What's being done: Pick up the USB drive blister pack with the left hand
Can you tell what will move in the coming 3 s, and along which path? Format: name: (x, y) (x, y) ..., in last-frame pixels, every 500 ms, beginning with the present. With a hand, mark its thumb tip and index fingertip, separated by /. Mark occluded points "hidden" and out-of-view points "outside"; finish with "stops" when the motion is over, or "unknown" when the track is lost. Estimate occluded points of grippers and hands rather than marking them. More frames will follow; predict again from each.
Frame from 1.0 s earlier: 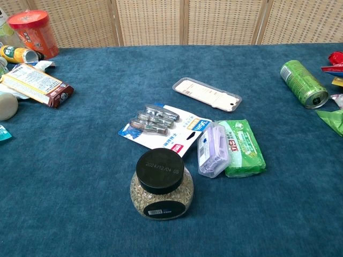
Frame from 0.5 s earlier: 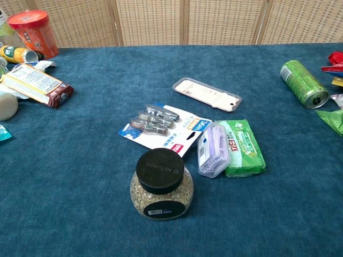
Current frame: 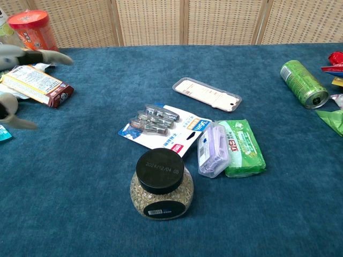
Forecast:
white and blue blister pack: (165, 129) (165, 129) (165, 129) (162, 122) (135, 80) (103, 6) hidden
clear box of purple floss picks: (213, 150) (213, 150) (211, 150) (203, 150) stops
five-fingered robot hand: (36, 127)/(73, 63) (108, 136)/(140, 81) (145, 140)/(171, 95) (158, 130)/(172, 105) (132, 87)/(144, 65) (105, 12)/(114, 0) outside

